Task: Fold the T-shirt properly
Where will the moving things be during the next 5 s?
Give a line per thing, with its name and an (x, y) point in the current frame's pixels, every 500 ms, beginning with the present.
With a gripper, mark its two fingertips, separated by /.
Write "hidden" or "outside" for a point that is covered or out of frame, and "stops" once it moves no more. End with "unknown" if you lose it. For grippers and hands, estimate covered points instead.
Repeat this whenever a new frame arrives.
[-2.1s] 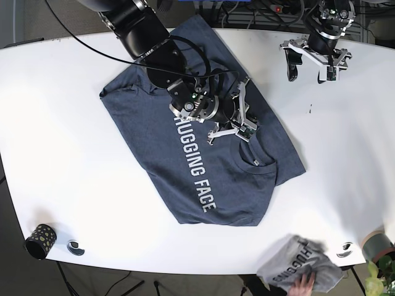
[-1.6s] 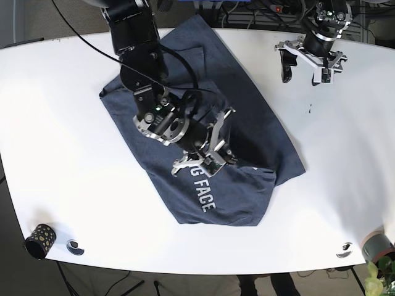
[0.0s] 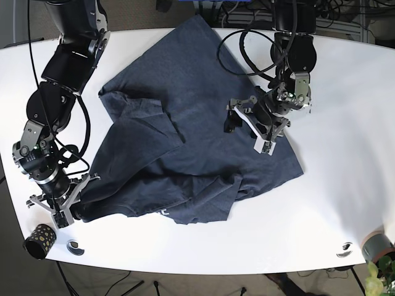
navy blue T-shirt: (188, 134) (204, 136) (213, 138) (215, 139) (215, 139) (215, 139) (215, 139) (216, 143) (246, 141) (255, 139) (256, 139)
robot's left gripper: (255, 139)/(231, 133) (285, 152)/(262, 146) (329, 179)/(307, 174) (319, 182)/(295, 175) (320, 130)/(296, 128) (279, 98)/(256, 95) (261, 90)/(237, 84) (263, 94)/(240, 85) (325, 107)/(302, 100) (341, 123)/(317, 115) (354, 131)/(329, 127)
robot's right gripper: (79, 216)/(78, 216) (60, 224)/(60, 225) (54, 202)/(53, 203) (78, 173)/(46, 172) (98, 165)/(71, 166) (98, 185)/(73, 180) (87, 182)/(65, 173) (90, 168)/(68, 159) (102, 165)/(77, 160) (120, 144)/(93, 145) (113, 139)/(88, 138)

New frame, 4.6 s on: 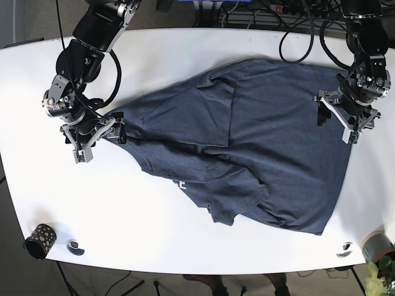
navy blue T-shirt: (256, 139) (256, 139) (256, 138) (256, 138) (256, 138) (255, 138) (254, 138) (248, 134) (230, 178) (241, 244) (238, 274)
robot's left gripper: (346, 126)/(321, 120) (354, 130)/(328, 126) (354, 128)/(329, 124) (373, 115)/(350, 120) (369, 112)/(346, 114) (352, 123)/(329, 120) (337, 114)/(336, 113) (353, 134)/(352, 133) (346, 204)/(345, 204) (380, 285)/(379, 285) outside
robot's right gripper: (121, 143)/(94, 144) (111, 139)/(86, 138) (109, 137)/(104, 137) (107, 133)/(105, 133) (106, 134)/(105, 134) (106, 134)/(105, 134) (103, 133)/(102, 133) (94, 137)/(93, 137) (96, 196)/(95, 196) (78, 284)/(77, 284) outside

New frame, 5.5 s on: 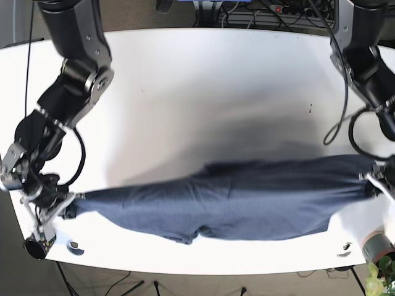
navy blue T-shirt: (241, 200) (230, 153) (226, 132) (223, 125) stops
robot's left gripper: (370, 192)/(369, 192) (359, 124)/(359, 124) (356, 91)/(355, 91) (371, 102)/(354, 96) (365, 151)/(347, 145) (357, 165)/(338, 160) (362, 172)/(345, 175) (355, 174)/(339, 178) (351, 170)/(331, 176) (343, 163)/(323, 164) (328, 164)/(328, 164)
robot's right gripper: (70, 212)/(69, 212) (81, 146)/(80, 146) (83, 104)/(81, 104) (88, 107)/(70, 105) (89, 150)/(69, 147) (90, 161)/(74, 154) (115, 156)/(97, 153) (109, 150)/(108, 150) (118, 152)/(117, 152) stops

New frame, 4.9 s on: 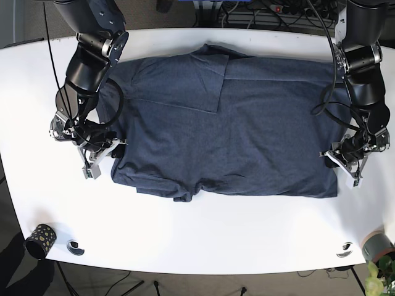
navy blue T-shirt: (224, 125) (224, 125) (233, 162) (232, 260) (227, 272) (224, 233) (223, 187) (222, 141) (221, 131) stops
grey printed T-shirt: hidden (15, 271) (10, 283) hidden hidden hidden hidden (21, 276) (19, 265) (13, 259) (11, 258)
robot's left gripper: (330, 164)/(329, 164) (331, 164)/(331, 164) (343, 212)/(343, 212) outside outside (364, 204)/(363, 204) (358, 135)/(358, 134) (360, 100)/(359, 100) (375, 96)/(357, 89) (363, 116)/(344, 109) (356, 111)/(339, 105)
robot's right gripper: (120, 152)/(119, 152) (112, 164)/(111, 164) (98, 218)/(97, 218) outside outside (83, 200)/(82, 200) (93, 130)/(92, 131) (98, 92)/(97, 92) (113, 71)/(92, 76) (117, 92)/(107, 94) (112, 95)/(107, 95)

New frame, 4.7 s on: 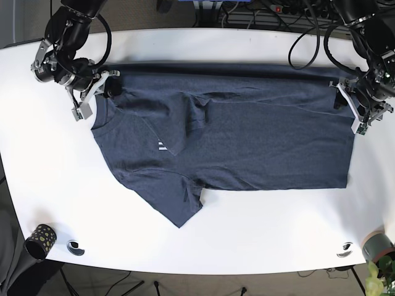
navy blue T-shirt: (221, 131) (219, 132) (216, 133) (217, 132) (217, 130) (220, 123) (224, 113) (227, 106) stops
grey printed T-shirt: (11, 256) (12, 260) (12, 264) (22, 271) (33, 277) hidden hidden hidden hidden hidden hidden
robot's left gripper: (357, 119)/(339, 111) (360, 117)/(343, 111) (380, 138)/(361, 132) (349, 122)/(331, 114) (350, 107)/(333, 100) (361, 85)/(343, 79) (369, 102)/(350, 96) (366, 126)/(347, 120) (368, 125)/(349, 119) (372, 132)/(353, 127) (377, 141)/(355, 141)
robot's right gripper: (116, 95)/(111, 95) (108, 95)/(103, 95) (95, 98)/(90, 100) (102, 99)/(84, 103) (107, 87)/(92, 88) (106, 61)/(94, 63) (105, 77)/(91, 80) (105, 113)/(88, 114) (111, 131)/(96, 131) (127, 137)/(112, 138) (123, 136)/(122, 136)

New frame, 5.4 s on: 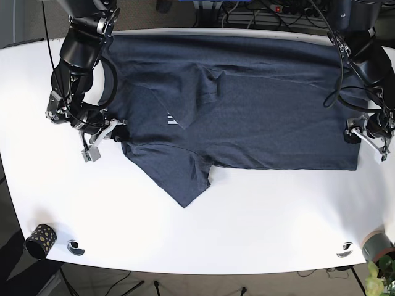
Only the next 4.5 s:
navy blue T-shirt: (228, 106) (228, 106) (228, 106) (227, 111) (233, 202) (236, 274) (226, 258) (216, 190) (222, 163) (222, 144)
robot's left gripper: (369, 137)/(349, 139) (358, 140)/(344, 139) (347, 143)/(346, 143) (349, 146)/(348, 146) (351, 218)/(350, 218) outside (380, 272)/(379, 271) (362, 174)/(361, 173) (360, 119)/(359, 119) (364, 98)/(357, 96)
robot's right gripper: (123, 136)/(122, 136) (123, 136)/(122, 136) (122, 136)/(122, 136) (116, 150)/(116, 150) (101, 223)/(101, 223) outside (75, 268)/(74, 268) (86, 166)/(85, 166) (95, 112)/(95, 112) (98, 88)/(97, 88)

